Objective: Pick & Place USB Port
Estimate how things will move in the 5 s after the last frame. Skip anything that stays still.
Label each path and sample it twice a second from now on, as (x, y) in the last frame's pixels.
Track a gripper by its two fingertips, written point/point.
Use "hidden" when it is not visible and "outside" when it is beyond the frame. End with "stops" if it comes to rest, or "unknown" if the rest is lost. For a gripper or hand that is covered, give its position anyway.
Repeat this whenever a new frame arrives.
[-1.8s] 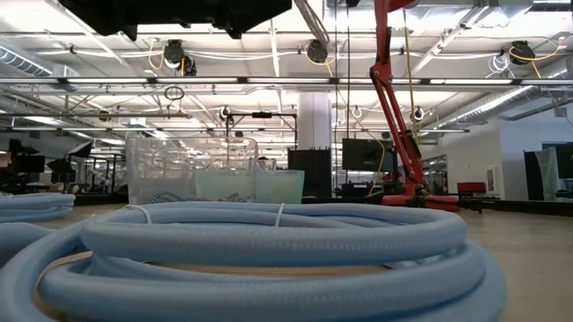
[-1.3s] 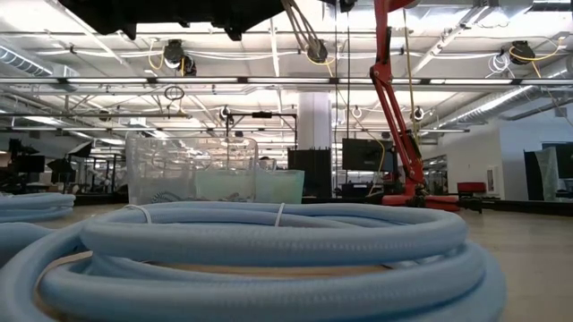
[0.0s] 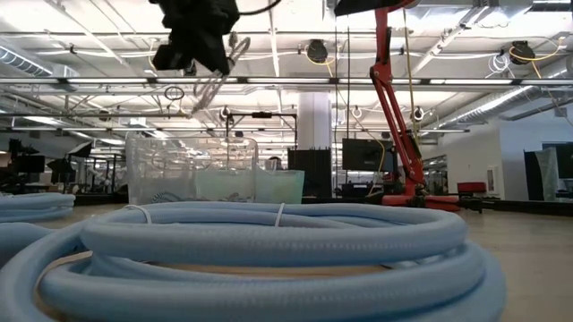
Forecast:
beige cable bundle: (220, 75) (207, 107) (193, 139) (185, 158) (180, 167) (182, 186) (183, 194) stops
robot's left gripper: (224, 77)/(224, 77) (203, 129)/(204, 129) (191, 145)/(192, 145) (174, 161)/(175, 161) (178, 166)/(178, 165) (174, 169)/(182, 164) (198, 162)/(205, 156) (275, 106)/(275, 103) (287, 103)/(288, 101) (167, 134)/(163, 131) (69, 142)/(67, 144)
robot's right gripper: (335, 5)/(349, 1) (340, 1)/outside outside outside outside outside outside outside outside/(394, 6) (470, 116)/(455, 125) (437, 101)/(423, 113)

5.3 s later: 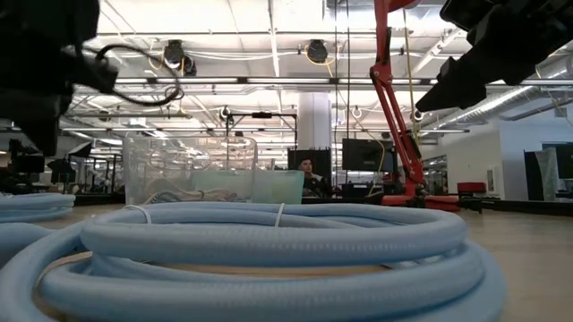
coiled light blue cable: (20, 207) (20, 207) (24, 201) (26, 207) (26, 207) (29, 205) (39, 203) (83, 167) (173, 99) (218, 151) (232, 175)
robot's left gripper: (46, 151)/(46, 153) (11, 188)/(8, 189) (18, 209)/(7, 218) (19, 207)/(10, 214) (25, 170)/(20, 178) (16, 210)/(19, 218) (30, 216)/(30, 217) (83, 152)/(83, 152) (177, 74)/(177, 74) (237, 140)/(237, 140) (257, 162)/(257, 162)
robot's right gripper: (436, 98)/(421, 110) (423, 97)/(411, 106) (422, 94)/(411, 105) (428, 112)/(417, 120) (425, 104)/(413, 115) (424, 101)/(412, 112) (424, 101)/(413, 112) (422, 96)/(410, 108) (424, 101)/(412, 113) (417, 104)/(407, 114) (414, 105)/(404, 114)

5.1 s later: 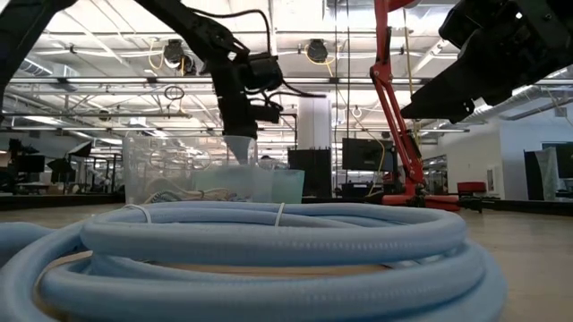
coiled light blue cable: (234, 179) (236, 184) (236, 190) stops
robot's left gripper: (253, 169)/(253, 169) (255, 170)/(256, 171) (262, 144)/(263, 148) (262, 141)/(265, 146) (265, 86)/(265, 81) (233, 9)/outside (213, 32)/(214, 30) (194, 62)/(196, 59) (180, 32)/(184, 17) outside outside
robot's right gripper: (414, 105)/(404, 114) (413, 103)/(403, 113) (413, 103)/(403, 113) (413, 103)/(404, 113) (414, 109)/(406, 119) (415, 92)/(403, 111) (379, 147)/(368, 155) (351, 174)/(335, 175) (367, 109)/(335, 124) (303, 194)/(294, 194) (293, 217)/(289, 213)

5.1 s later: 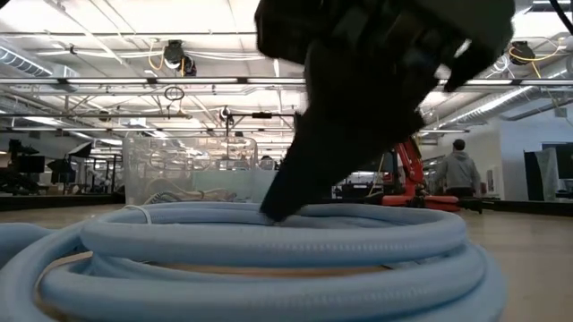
coiled light blue cable: (255, 265) (250, 258) (252, 215) (258, 147) (264, 92) (265, 99) (253, 132) (254, 147) (251, 155) (248, 162) (246, 169)
robot's left gripper: outside outside outside (139, 31)/(144, 21) (156, 44)/(164, 37) (169, 55)/(178, 50) (168, 62)/(176, 58) (166, 62)/(175, 59) (164, 62)/(172, 58) stops
robot's right gripper: (299, 253)/(295, 241) (299, 297)/(299, 279) (262, 141)/(264, 141) (270, 57)/(272, 58) (281, 93)/(283, 93) (278, 87)/(280, 88) (271, 129)/(273, 129) (273, 139)/(274, 140) (270, 152)/(272, 152) (272, 169)/(274, 169) (272, 159)/(274, 158)

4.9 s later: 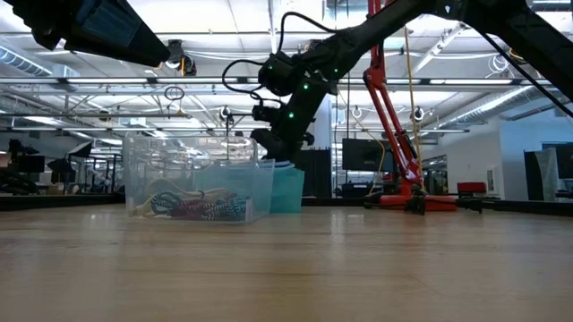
robot's left gripper: (162, 63)/(170, 60) (161, 66)/(168, 62) (161, 65)/(169, 61) (161, 65)/(169, 61) (162, 64)/(170, 61) (165, 62)/(174, 57) (178, 56)/(187, 50) (180, 58)/(188, 54) (188, 82)/(197, 80) (189, 82)/(197, 80) (192, 77)/(202, 74)
robot's right gripper: (272, 161)/(274, 160) (269, 163)/(271, 162) (279, 177)/(281, 175) (271, 161)/(280, 154) (256, 90)/(266, 85) (323, 2)/(318, 18) outside/(546, 47) outside outside outside outside

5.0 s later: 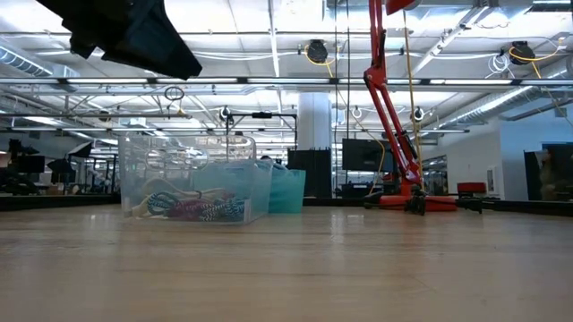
white cable bundle: hidden (506, 29) (429, 14) (367, 3) (367, 4) hidden hidden hidden hidden hidden hidden
robot's left gripper: (192, 77)/(202, 74) (197, 73)/(207, 70) (205, 47)/(217, 45) (208, 36)/(219, 39) (259, 24)/(263, 17) (343, 22)/(343, 11) outside outside outside outside outside
robot's right gripper: outside (494, 33)/(489, 36) outside outside outside outside outside outside outside outside outside

